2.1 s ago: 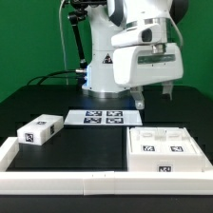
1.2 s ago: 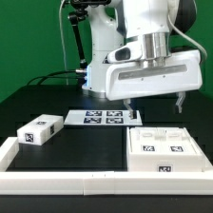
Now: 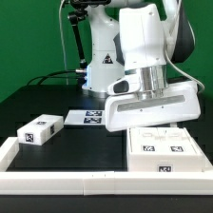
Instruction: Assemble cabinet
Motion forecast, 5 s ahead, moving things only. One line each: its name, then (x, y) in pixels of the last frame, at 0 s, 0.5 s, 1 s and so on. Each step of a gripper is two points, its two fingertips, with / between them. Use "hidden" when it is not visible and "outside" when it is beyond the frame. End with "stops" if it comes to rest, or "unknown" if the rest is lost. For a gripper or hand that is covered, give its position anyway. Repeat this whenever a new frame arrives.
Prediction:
white cabinet body with doors: (164, 151) (163, 150) (162, 147) (163, 139) (164, 134) (165, 133) (166, 134) (166, 136) (168, 138) (168, 140) (168, 140)
gripper: (143, 148)/(167, 145) (152, 147)/(155, 146) (156, 140)/(156, 140) (160, 112)/(160, 112) (163, 102)/(163, 102) (162, 95)/(162, 95) (166, 91)/(166, 91) (170, 91)/(170, 91) (171, 93)/(172, 93) (152, 101)/(168, 98) (87, 104)/(122, 100)

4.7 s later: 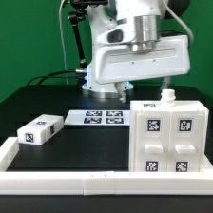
white rectangular cabinet top: (41, 129) (41, 129) (41, 129) (41, 129) (41, 129) (41, 129) (41, 129) (41, 129) (39, 129) (49, 122) (89, 92)
gripper: (126, 103)/(155, 99) (82, 107)/(117, 103) (79, 107)/(115, 105) (49, 107)/(80, 108) (50, 108)/(82, 108) (23, 115)/(53, 116) (19, 123)/(49, 125) (25, 127)/(56, 130) (29, 128)/(50, 130) (39, 121)/(62, 123) (77, 93)/(102, 92)

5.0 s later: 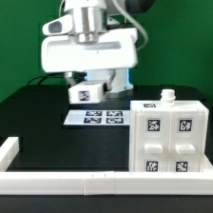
white cabinet body with doors: (168, 140) (168, 140) (168, 140) (169, 139) (172, 138) (170, 138) (162, 141) (163, 141) (166, 140) stops
white rectangular cabinet top: (89, 92) (107, 85) (125, 78) (140, 77) (154, 80) (160, 78) (156, 78) (164, 82) (167, 86) (168, 89) (169, 92)
gripper: (77, 93)/(102, 92) (102, 81)/(129, 80) (108, 78)/(136, 77) (123, 82)/(154, 79) (132, 82)/(163, 79) (143, 82)/(175, 79) (132, 78)/(163, 75) (145, 86)/(178, 82) (146, 88)/(179, 84) (148, 96)/(181, 92) (144, 97)/(187, 92)

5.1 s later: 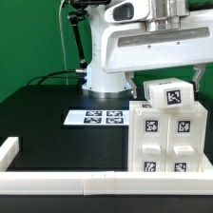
white cabinet body with doors: (167, 140) (167, 140) (167, 140) (167, 140) (168, 140) (167, 140) (167, 140) (166, 139) (163, 138) (161, 138) (161, 137)
white rectangular cabinet top: (169, 93) (169, 93) (169, 93) (168, 93) (166, 93) (165, 93) (166, 92) (167, 92) (166, 92) stops
gripper: (142, 97)/(189, 92) (143, 89)/(192, 84) (141, 94)/(190, 89) (149, 96)/(183, 92) (150, 96)/(184, 92) (153, 96)/(184, 94) (158, 96)/(181, 94) (161, 96)/(174, 96) (168, 95)/(165, 99) (172, 94)/(161, 99) (173, 81)/(161, 86)

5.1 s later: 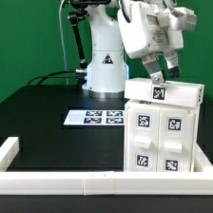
gripper: (174, 78)/(161, 83) (173, 78)/(163, 82) (162, 75)/(183, 69) (158, 76)/(200, 67) (155, 77)/(202, 64) (154, 81)/(194, 68) (146, 84)/(180, 71) (147, 91)/(173, 78) (144, 98)/(178, 85) (148, 96)/(173, 86) (146, 95)/(177, 87)

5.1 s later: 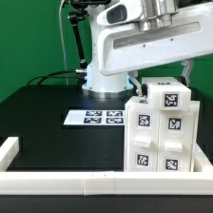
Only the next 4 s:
white rectangular cabinet top: (166, 93) (164, 93) (162, 93) (163, 92) (163, 92) (162, 92) stops
gripper: (147, 95)/(180, 88) (150, 94)/(183, 89) (152, 93)/(182, 90) (158, 93)/(177, 91) (165, 91)/(170, 93) (171, 90)/(166, 94) (170, 79)/(168, 81) (168, 74)/(171, 73) (159, 74)/(193, 69)

